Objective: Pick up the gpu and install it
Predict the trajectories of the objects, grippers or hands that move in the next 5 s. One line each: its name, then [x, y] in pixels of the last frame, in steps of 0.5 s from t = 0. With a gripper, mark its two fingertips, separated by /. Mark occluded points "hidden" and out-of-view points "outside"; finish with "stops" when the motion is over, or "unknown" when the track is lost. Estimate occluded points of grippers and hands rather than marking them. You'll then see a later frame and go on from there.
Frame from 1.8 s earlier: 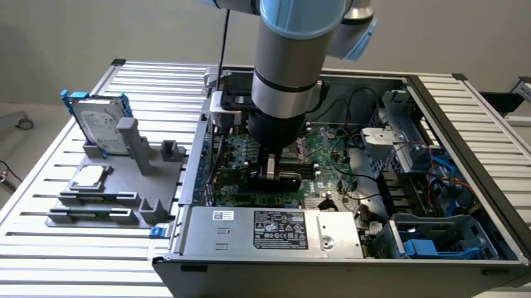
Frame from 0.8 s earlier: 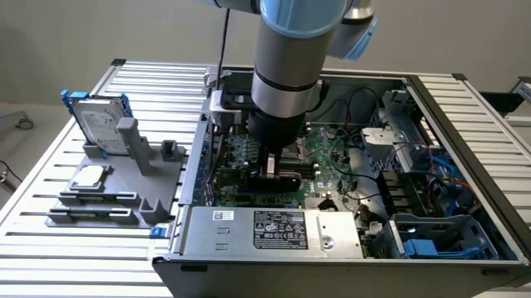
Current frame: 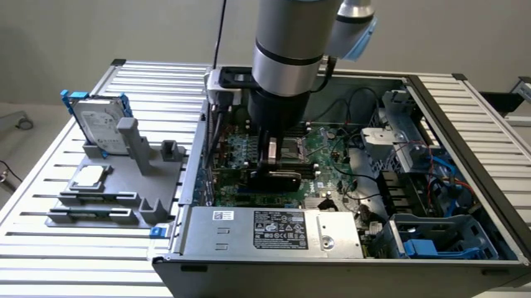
gripper: [262, 160]/[262, 171] [262, 157]/[263, 168] [263, 162]/[263, 162] [263, 162]/[263, 162] [263, 162]/[263, 162] [263, 162]/[263, 162] [261, 160]/[261, 160] [255, 160]/[255, 160] [254, 163]/[254, 164] stops

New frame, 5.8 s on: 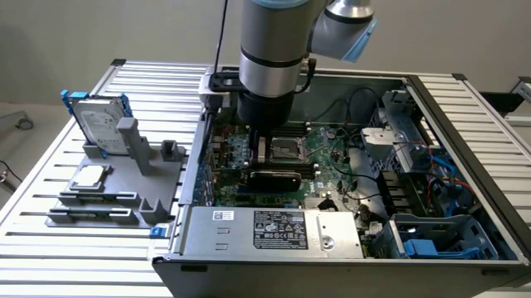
gripper: [255, 166]/[255, 166] [255, 166]/[255, 167] [255, 167]/[255, 167] [255, 167]/[255, 167] [255, 167]/[255, 168] [255, 168]/[255, 168] [255, 169]/[255, 169] [255, 168]/[255, 168] [255, 164]/[255, 164] [247, 164]/[247, 164] [241, 163]/[241, 163]

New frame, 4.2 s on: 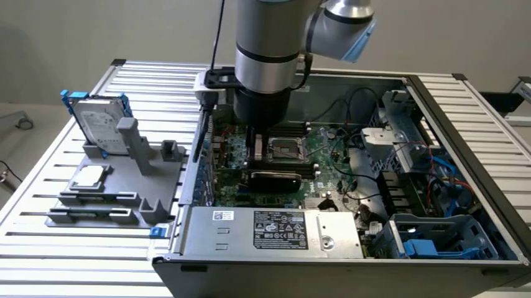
gripper: [252, 164]/[252, 164] [244, 164]/[244, 164] [239, 162]/[239, 162] [233, 160]/[233, 161] [228, 160]/[228, 160] [226, 159]/[226, 159] [225, 159]/[225, 159] [224, 161]/[224, 161] stops

